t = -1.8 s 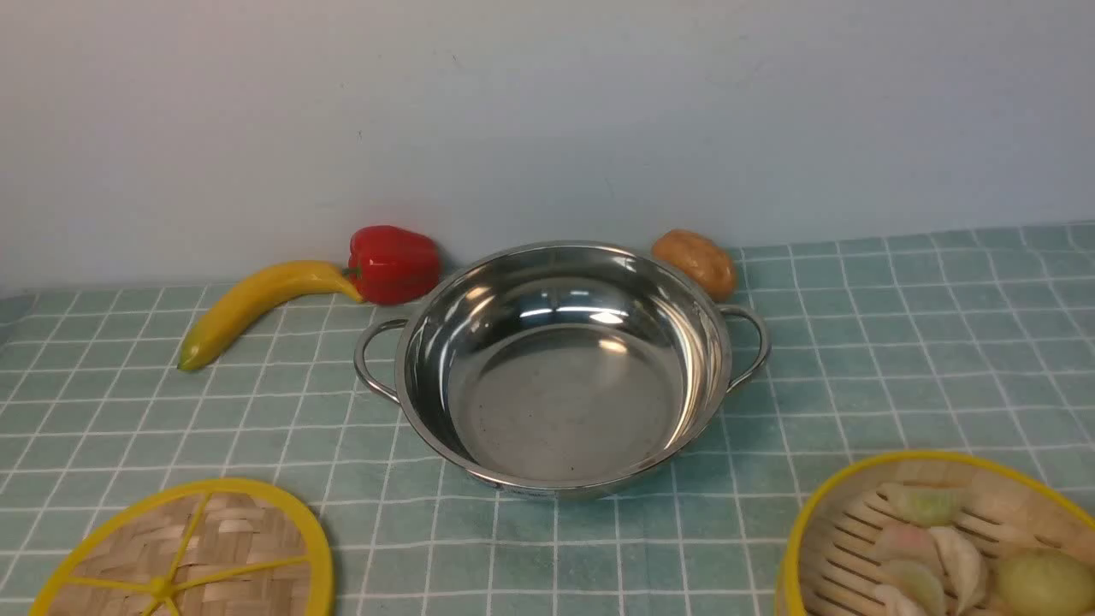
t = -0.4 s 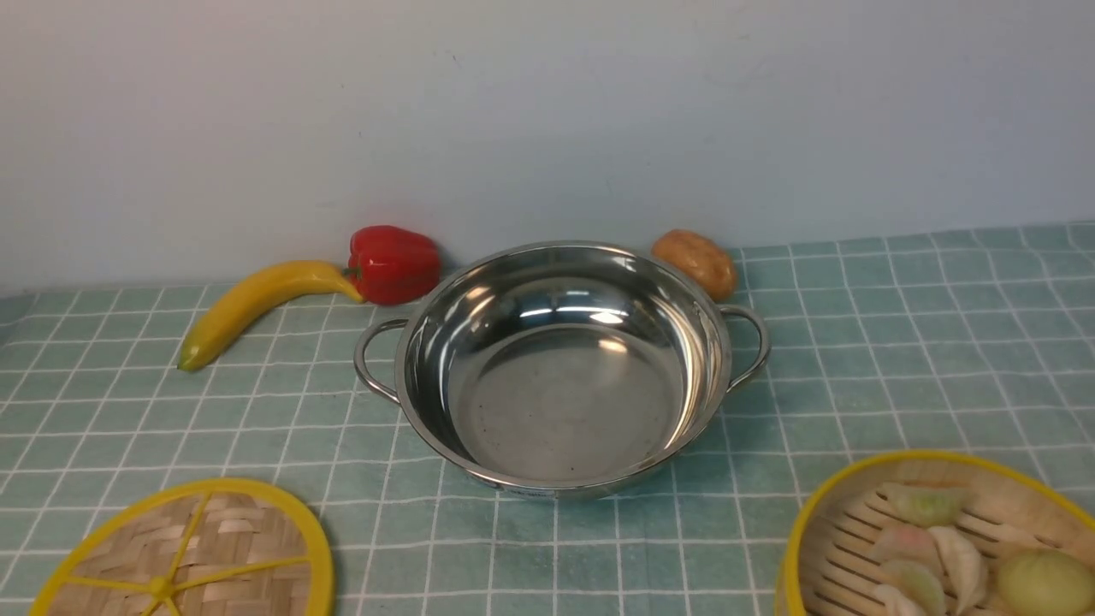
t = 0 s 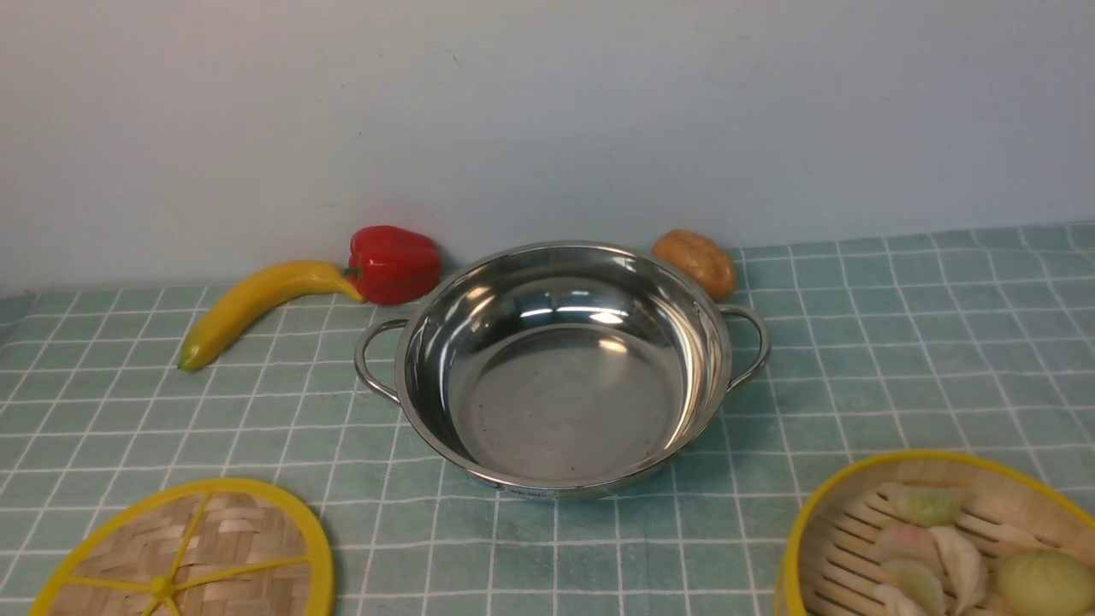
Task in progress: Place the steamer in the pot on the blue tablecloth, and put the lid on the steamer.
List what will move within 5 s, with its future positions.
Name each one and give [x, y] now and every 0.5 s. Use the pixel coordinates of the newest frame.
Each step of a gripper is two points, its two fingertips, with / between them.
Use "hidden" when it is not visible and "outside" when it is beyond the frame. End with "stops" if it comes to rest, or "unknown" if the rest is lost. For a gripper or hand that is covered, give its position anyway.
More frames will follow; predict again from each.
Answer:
yellow-rimmed bamboo steamer with dumplings: [958, 575] [958, 575] [958, 575] [958, 575] [958, 575] [959, 572] [958, 492] [847, 335] [675, 279] [630, 316] [586, 354]
robot's right gripper: outside outside [1065, 555]/[1093, 534] outside/[856, 606] outside outside outside [784, 359]/[791, 352] [532, 366]/[535, 357] [516, 434]/[519, 425] [531, 443]/[534, 435]

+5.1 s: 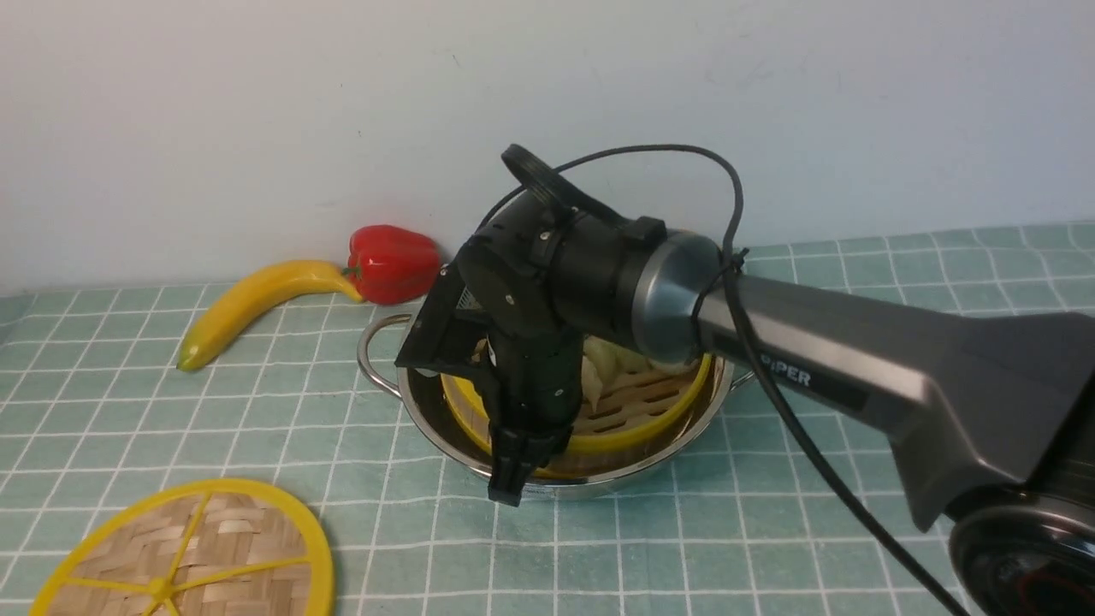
robot's right gripper: [527, 449]/[530, 440] [520, 455]/[534, 420] [500, 404]/[531, 344] [528, 154]/[528, 154] [541, 119]/[543, 118] outside outside outside outside outside outside

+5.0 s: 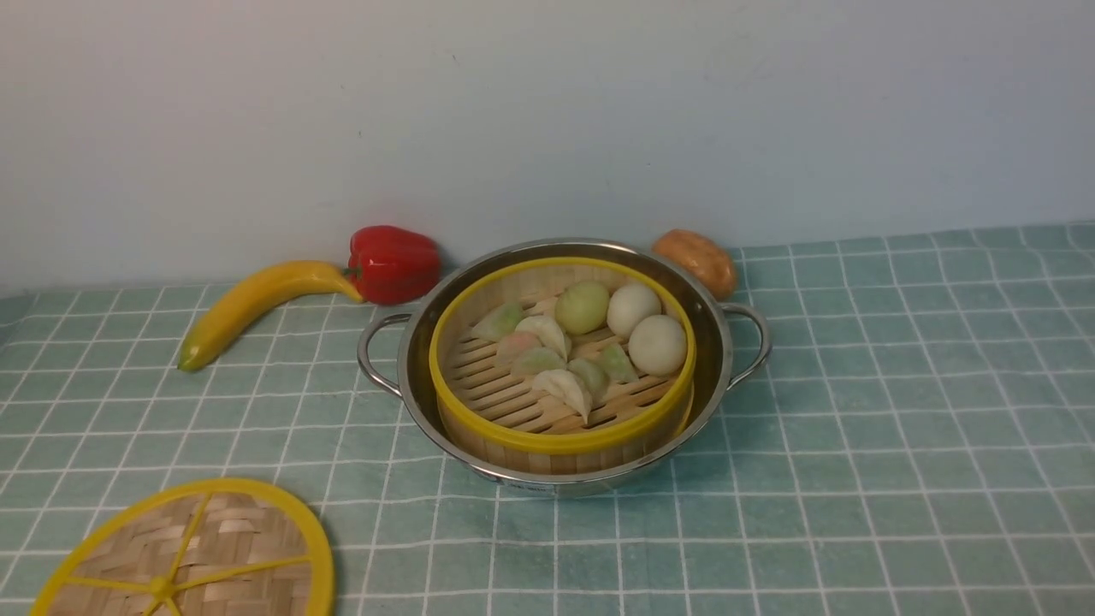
yellow-rimmed woven bamboo lid: [178, 585] [178, 585] [178, 585] [178, 585] [178, 585] [178, 585] [224, 457] [273, 320] [367, 263] [499, 276] [538, 285]
robot's left gripper: outside outside outside [5, 581]/[62, 580] [45, 604]/[95, 599] [132, 591]/[173, 587] [148, 611]/[169, 609] [83, 358]/[106, 362] [425, 237]/[439, 252] [494, 276]/[506, 289] [453, 279]/[466, 292]

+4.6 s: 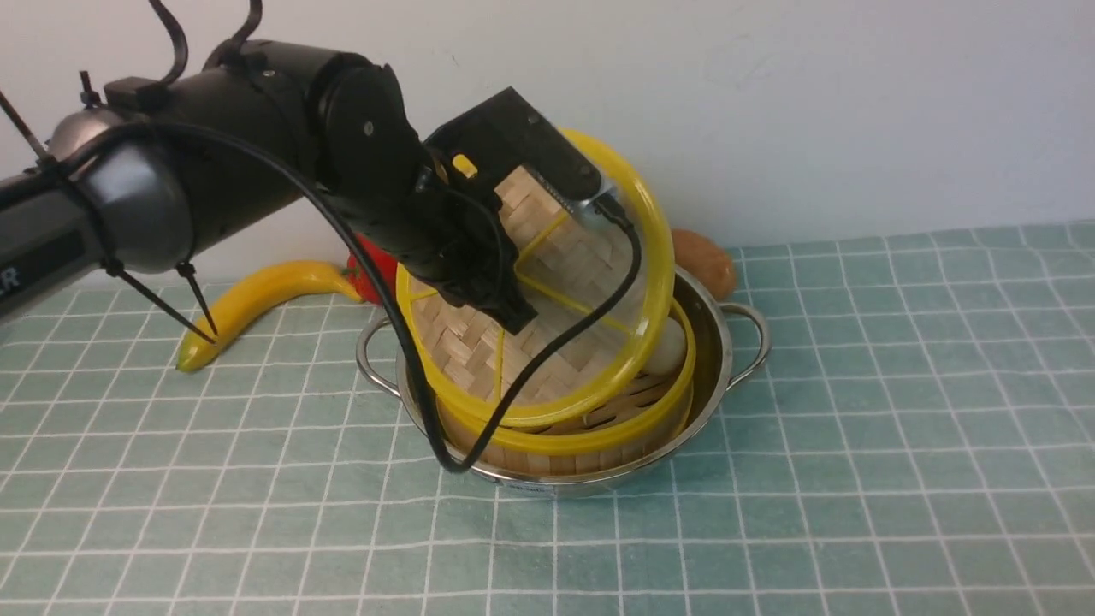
yellow-rimmed woven bamboo lid: [534, 279] [540, 287] [545, 296] [551, 306] [558, 312] [558, 302] [552, 290] [545, 294] [547, 294] [557, 306] [562, 307]
robot's left gripper: [492, 273]/[504, 287] [454, 297]/[467, 310] [511, 280]/[521, 294] [517, 288]/[527, 302] [534, 285]/[543, 299] [530, 287]/[538, 301] [528, 259]/[537, 273] [510, 265]/[519, 279] [516, 267]/[525, 282] [532, 279]/[539, 294] [537, 272]/[543, 287]

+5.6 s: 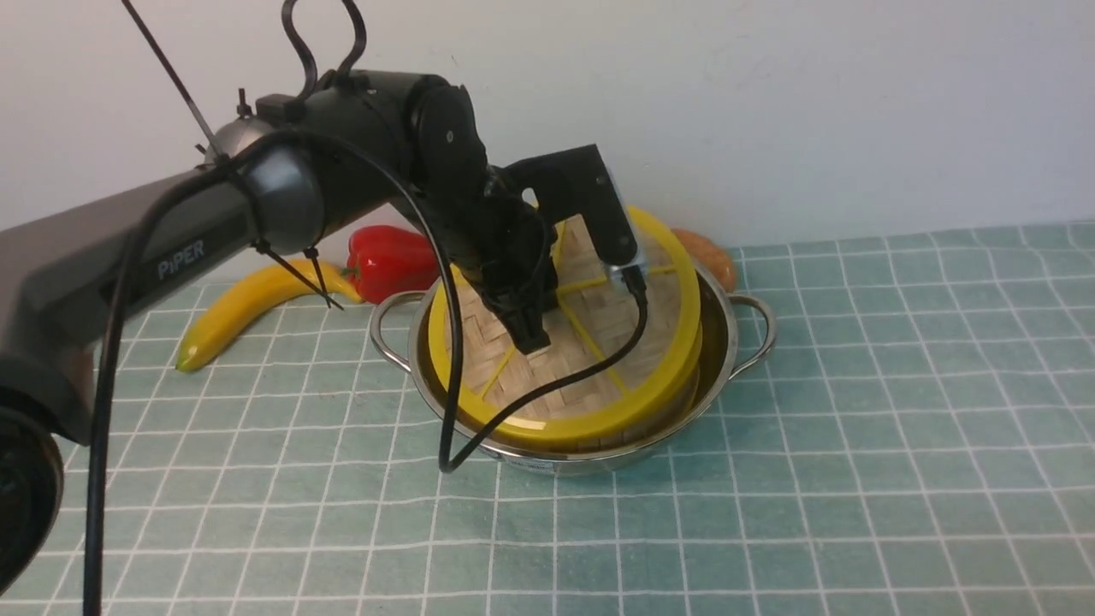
yellow-rimmed woven bamboo lid: [565, 322] [570, 265] [565, 286] [566, 277] [564, 271] [561, 274] [558, 282] [565, 281] [563, 288] [558, 298] [561, 301]
robot's left gripper: [544, 291]/[549, 306] [538, 245]/[544, 261] [532, 262]/[538, 278] [533, 259]/[539, 275] [538, 264]/[544, 279] [519, 255]/[526, 271] [529, 258]/[535, 274] [536, 254]/[543, 270] [525, 214]/[533, 231] [526, 273]/[533, 288] [535, 268]/[540, 284]

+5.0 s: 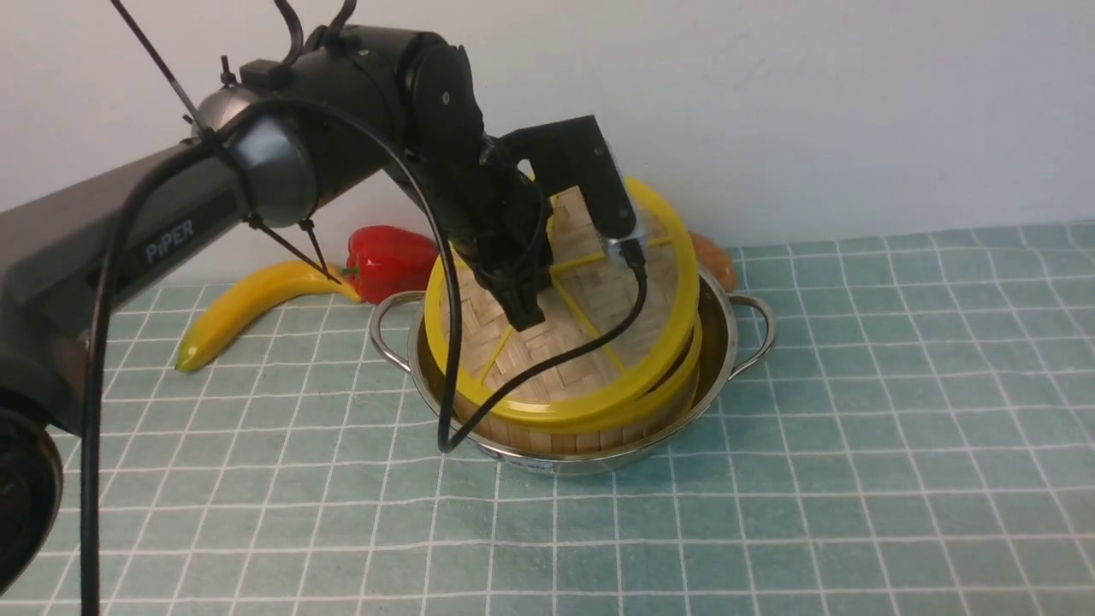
yellow-rimmed bamboo steamer with dumplings: [570, 349] [570, 349] [571, 346] [571, 346] [571, 346] [571, 346] [571, 346] [575, 341] [581, 333] stops
yellow-rimmed woven bamboo lid: [561, 301] [567, 314] [569, 323] [568, 315] [565, 303] [564, 295] [568, 304] [573, 310] [579, 313] [584, 299] [585, 298]
two-handled steel pot: [573, 347] [573, 347] [575, 345] [575, 344] [575, 344] [575, 344] [575, 344] [579, 339] [585, 332] stops
robot's left gripper: [535, 268]/[540, 284] [551, 280]/[555, 296] [557, 286]/[561, 302] [556, 273]/[560, 288] [548, 257]/[552, 272] [542, 265]/[546, 281] [548, 271]/[552, 285] [561, 287]/[564, 301] [567, 276]/[571, 292] [568, 261]/[572, 276] [568, 259]/[573, 274]

